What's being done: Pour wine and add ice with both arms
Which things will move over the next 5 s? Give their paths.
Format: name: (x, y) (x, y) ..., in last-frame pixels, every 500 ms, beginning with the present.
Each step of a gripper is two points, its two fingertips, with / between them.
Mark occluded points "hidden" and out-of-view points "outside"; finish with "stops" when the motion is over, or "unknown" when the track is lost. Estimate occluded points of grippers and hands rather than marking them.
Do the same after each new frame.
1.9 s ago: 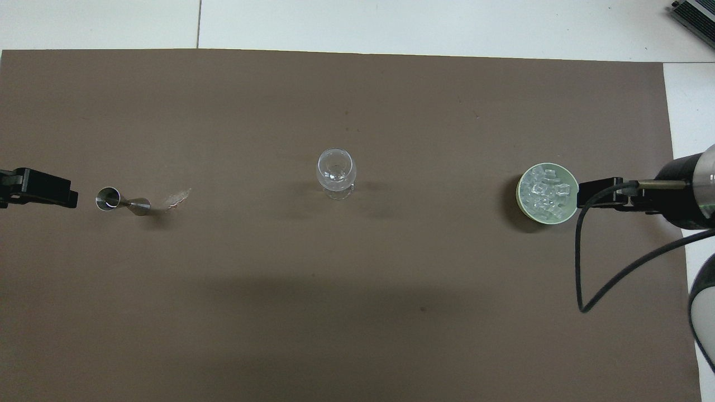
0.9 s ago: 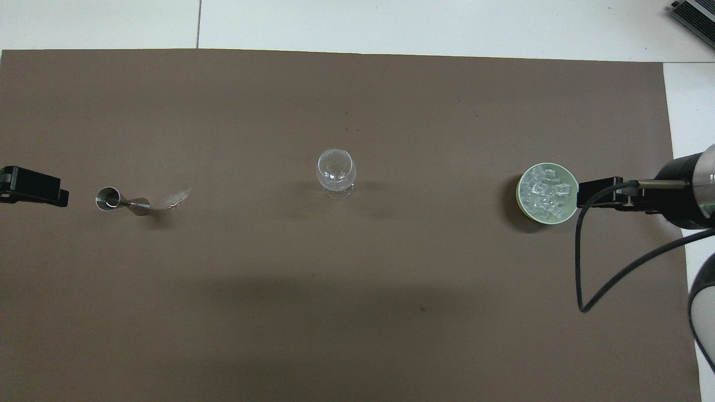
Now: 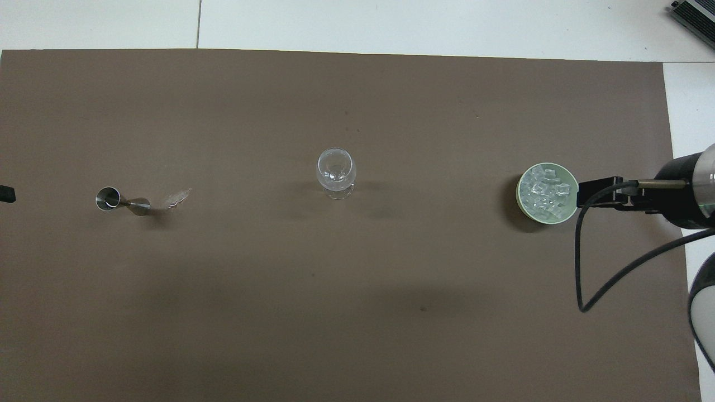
left gripper: (15, 193)/(11, 200) (18, 189)/(0, 236) (23, 194)/(17, 248) (35, 194)/(34, 246) (49, 192)/(49, 243) (57, 191)/(60, 240) (61, 192)/(65, 238) (72, 192)/(77, 238) (84, 188)/(88, 234) (101, 186)/(105, 231) (114, 183)/(117, 228)

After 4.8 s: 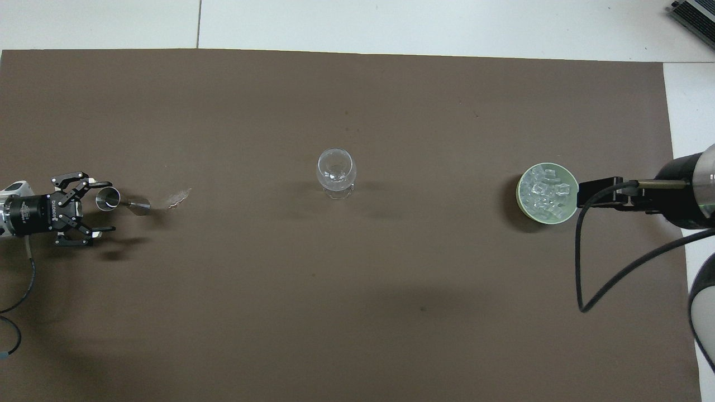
left gripper: (112, 184)/(115, 229) (116, 182)/(120, 227) (122, 182)/(126, 226) (125, 182)/(128, 226) (127, 183)/(130, 225) (129, 185)/(133, 223) (131, 186)/(133, 222) (131, 189)/(133, 220) stops

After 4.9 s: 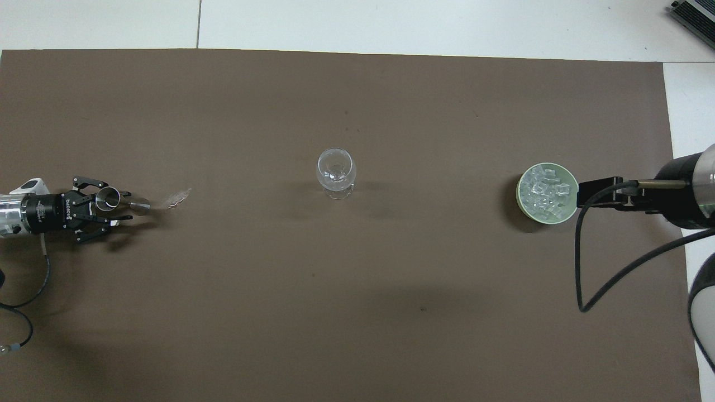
steel jigger: (123, 202) (123, 202) (123, 202) (123, 204) (123, 204) (122, 200) (121, 190) (122, 179) (130, 162) (151, 144) (167, 137)
left gripper: (132, 193)/(133, 217) (132, 194)/(133, 217) (132, 197)/(133, 214) (132, 199)/(133, 212) (132, 200)/(133, 211) (131, 195)/(132, 205) (130, 185)/(131, 196) (131, 175)/(132, 186) (139, 158)/(139, 169) (159, 141)/(160, 153) (175, 136)/(176, 147)

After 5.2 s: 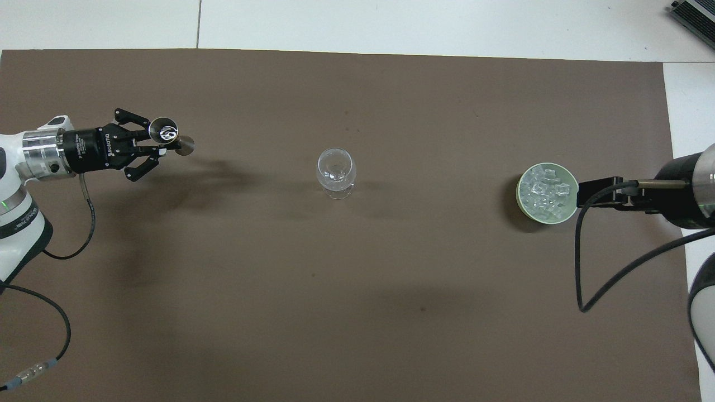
steel jigger: (171, 136) (198, 138) (223, 139) (246, 140) (268, 143) (282, 149) (290, 155) (292, 158) (294, 158) (298, 157) (301, 157)
left gripper: (179, 135)/(180, 146) (204, 138)/(206, 149) (228, 139)/(231, 150) (248, 138)/(252, 149) (266, 141)/(271, 150) (279, 147)/(285, 155) (286, 152)/(292, 161) (289, 155)/(294, 164) (291, 155)/(297, 164) (294, 153)/(300, 162) (297, 152)/(302, 161)

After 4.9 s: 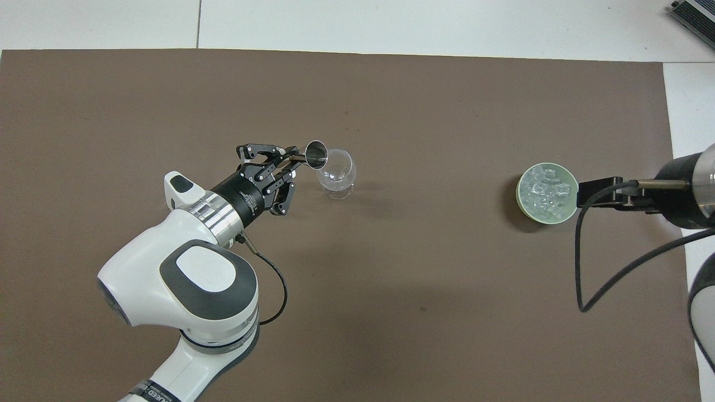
steel jigger: (301, 157) (304, 157) (304, 157) (307, 159) (308, 157) (307, 154) (305, 151) (303, 146) (302, 143) (303, 140) (306, 137)
left gripper: (296, 152)/(302, 161) (299, 152)/(304, 161) (299, 152)/(304, 161) (304, 153)/(307, 161) (305, 152)/(308, 160) (304, 148)/(307, 156) (303, 144)/(305, 152) (301, 140)/(304, 147) (301, 136)/(303, 143) (303, 133)/(304, 140) (307, 130)/(307, 136)

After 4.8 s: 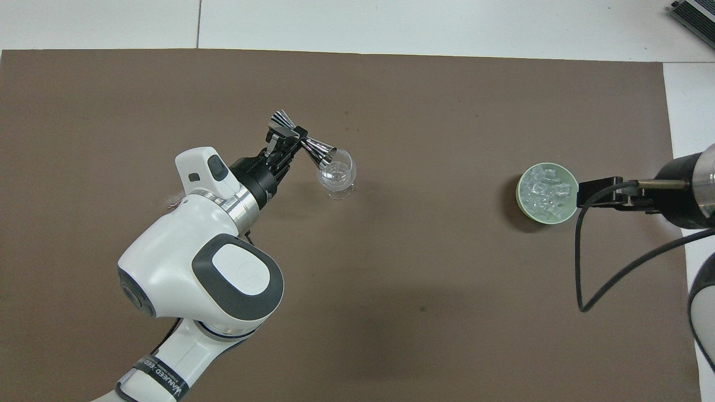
steel jigger: (304, 138) (309, 134) (309, 134) (312, 135) (315, 135) (314, 133) (278, 128) (211, 147) (142, 180) (128, 187) (124, 189)
left gripper: (304, 132)/(305, 138) (311, 127)/(311, 133) (311, 127)/(311, 133) (313, 128)/(313, 133) (316, 128)/(316, 134) (313, 126)/(315, 134) (274, 118)/(277, 128) (209, 138)/(211, 149) (146, 175)/(146, 187) (136, 183)/(138, 194) (132, 185)/(134, 196)

